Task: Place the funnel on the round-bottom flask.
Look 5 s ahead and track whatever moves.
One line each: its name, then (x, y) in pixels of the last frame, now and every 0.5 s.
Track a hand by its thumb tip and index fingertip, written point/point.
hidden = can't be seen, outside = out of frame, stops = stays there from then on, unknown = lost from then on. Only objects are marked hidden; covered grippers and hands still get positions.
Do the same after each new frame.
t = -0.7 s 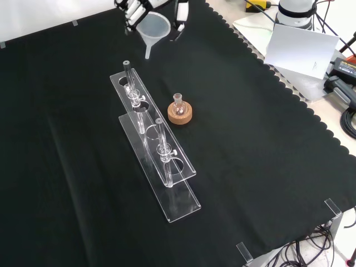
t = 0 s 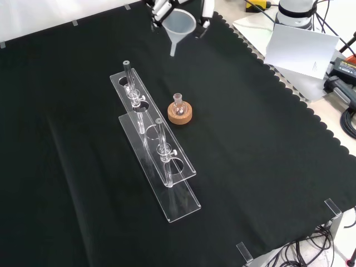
translucent plastic funnel: (179, 27) (179, 41) (180, 55) (180, 65) (179, 71) (178, 74) (178, 79) (178, 84) stops
white five-fingered robot hand: (198, 36)/(155, 29) (198, 50)/(157, 44) (198, 63)/(159, 60) (198, 73)/(160, 70) (197, 78)/(159, 75) (196, 81)/(158, 79) (195, 85)/(158, 84) (194, 89)/(158, 89) stops

